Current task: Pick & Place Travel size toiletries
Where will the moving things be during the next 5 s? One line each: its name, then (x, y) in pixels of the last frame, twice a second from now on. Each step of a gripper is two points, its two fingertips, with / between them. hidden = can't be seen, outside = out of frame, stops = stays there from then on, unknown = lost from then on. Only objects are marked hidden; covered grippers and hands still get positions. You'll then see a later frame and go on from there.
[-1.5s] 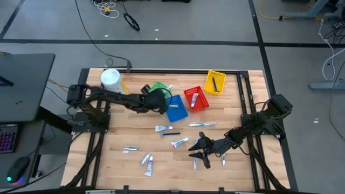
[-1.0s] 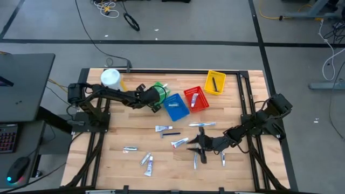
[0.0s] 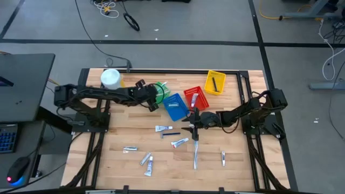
robot's left gripper: (153, 91)/(156, 96) (155, 109)/(156, 114) (140, 134)/(140, 140) (134, 146)/(133, 152) (135, 146)/(134, 151) (139, 145)/(139, 147) (157, 125)/(157, 128) (179, 109)/(179, 112) (177, 106)/(177, 108) (176, 103)/(177, 106) (175, 103)/(175, 107)
robot's right gripper: (181, 128)/(182, 121) (183, 129)/(183, 122) (183, 129)/(183, 122) (183, 127)/(183, 120) (183, 127)/(183, 120) (184, 131)/(184, 124) (184, 134)/(184, 127) (184, 134)/(184, 128) (185, 136)/(185, 130) (187, 137)/(187, 131) (187, 135)/(188, 128)

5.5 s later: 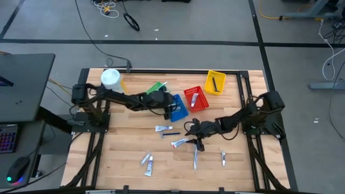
small toothpaste tube: (180, 143) (179, 141) (178, 140) (178, 138) (186, 119) (197, 96) (199, 99) stops
robot's left gripper: (177, 99)/(178, 104) (173, 103)/(174, 108) (163, 111)/(164, 115) (161, 114)/(162, 118) (161, 112)/(162, 116) (160, 110)/(161, 114) (160, 110)/(162, 114) (158, 103)/(160, 107) stops
robot's right gripper: (186, 142)/(185, 136) (186, 142)/(186, 137) (186, 142)/(186, 140) (185, 141)/(184, 138) (191, 125)/(191, 123) (202, 102)/(203, 101) (199, 101)/(203, 98) (203, 111)/(206, 105) (195, 129)/(196, 122) (179, 137)/(179, 131) (177, 136)/(177, 132)

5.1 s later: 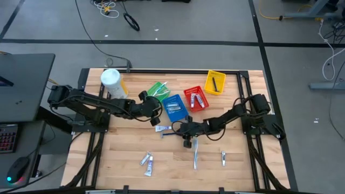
dark disposable razor: (170, 134) (174, 131) (201, 102) hidden hidden hidden hidden (212, 87) stops
wrapped toothbrush: hidden hidden (202, 124) (202, 124) (202, 124) (202, 124) (202, 124) (202, 124) (200, 125) (196, 125) (191, 125)
robot's left gripper: (160, 103)/(162, 107) (160, 104)/(162, 108) (161, 105)/(162, 109) (162, 104)/(164, 108) (162, 104)/(164, 108) (162, 105)/(164, 109) (159, 119)/(161, 123) (157, 127)/(158, 132) (157, 123)/(159, 128) (158, 120)/(159, 124) (158, 119)/(159, 124)
robot's right gripper: (177, 135)/(178, 132) (180, 133)/(180, 131) (208, 98)/(209, 97) (217, 90)/(218, 90) (215, 89)/(219, 87) (205, 90)/(209, 87) (190, 105)/(189, 100) (192, 123)/(190, 118) (205, 131)/(205, 125) (206, 125)/(206, 120) (201, 126)/(201, 125)

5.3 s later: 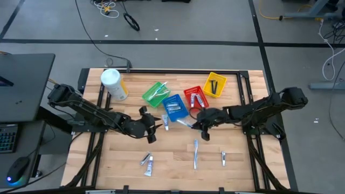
wrapped toothbrush: (188, 125) (183, 116) (180, 108) (178, 107) (175, 107) (175, 105) (174, 106) (173, 104) (167, 96) (159, 88) (156, 93)
robot's left gripper: (161, 119)/(163, 124) (164, 115)/(166, 119) (173, 105)/(174, 110) (174, 101)/(175, 107) (174, 104)/(175, 111) (173, 102)/(175, 108) (175, 101)/(176, 107) (176, 103)/(176, 103) (170, 91)/(170, 91) (158, 90)/(159, 90) (158, 93)/(160, 95)
robot's right gripper: (192, 128)/(192, 127) (182, 115)/(182, 114) (182, 110)/(182, 109) (179, 109)/(179, 108) (177, 109)/(177, 108) (176, 108)/(176, 107) (176, 109)/(176, 108) (175, 107)/(175, 106) (178, 103)/(179, 98) (182, 106)/(183, 102) (183, 116)/(183, 112)

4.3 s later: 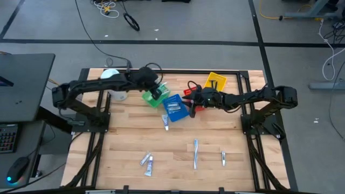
small toothpaste tube: (149, 167) (149, 167) (149, 167) (149, 167) (149, 167) (149, 167) (149, 167) (149, 167) (150, 167) (156, 169) (157, 170)
wrapped toothbrush: (161, 86) (158, 91) (155, 94) stops
robot's left gripper: (159, 86)/(159, 86) (157, 94)/(158, 95) (158, 90)/(160, 94) (166, 86)/(168, 91) (176, 105)/(177, 111) (168, 120)/(169, 125) (159, 129)/(160, 135) (147, 144)/(150, 149) (141, 154)/(144, 159) (141, 157)/(143, 162) (146, 158)/(150, 162)
robot's right gripper: (181, 102)/(182, 98) (182, 113)/(182, 109) (184, 121)/(184, 117) (188, 140)/(188, 135) (194, 154)/(193, 149) (202, 154)/(202, 150) (213, 143)/(216, 140) (199, 123)/(200, 119) (185, 115)/(185, 111) stops

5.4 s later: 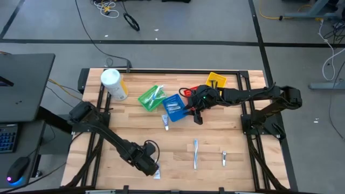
robot's left gripper: (148, 160)/(151, 163) (145, 160)/(148, 163) (149, 150)/(150, 151) (159, 119)/(160, 120) (178, 106)/(178, 107) (174, 109)/(174, 112) (171, 111)/(172, 114) (171, 115)/(171, 120) (158, 129)/(158, 134) (160, 123)/(161, 128) (161, 124)/(162, 129)
robot's right gripper: (184, 114)/(184, 110) (184, 114)/(184, 110) (184, 115)/(184, 110) (187, 125)/(187, 121) (196, 134)/(196, 131) (197, 139)/(198, 135) (196, 139)/(196, 135) (196, 139)/(196, 135) (195, 139)/(195, 135) stops

